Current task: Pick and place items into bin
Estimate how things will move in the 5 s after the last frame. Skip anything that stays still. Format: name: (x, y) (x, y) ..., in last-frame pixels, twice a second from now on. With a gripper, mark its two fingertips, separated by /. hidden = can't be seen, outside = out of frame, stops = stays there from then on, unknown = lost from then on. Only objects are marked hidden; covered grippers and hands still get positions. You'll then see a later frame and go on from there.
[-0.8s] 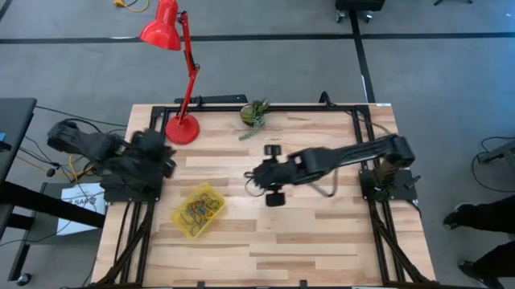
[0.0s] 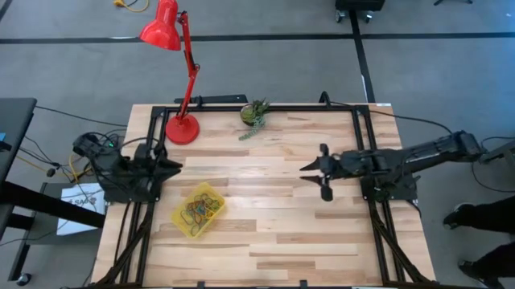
robot's left gripper: (184, 165)/(183, 169) (186, 170)/(185, 174) (184, 175)/(183, 180) (184, 179)/(182, 184) (185, 177)/(183, 182) (184, 177)/(183, 182) (184, 178)/(182, 183) (189, 194)/(187, 199) (191, 199)/(189, 203) stops
robot's right gripper: (299, 178)/(299, 172) (311, 178)/(310, 172) (312, 178)/(312, 171) (312, 171)/(311, 165) (320, 173)/(319, 167) (328, 174)/(327, 167) (325, 174)/(324, 168) stops

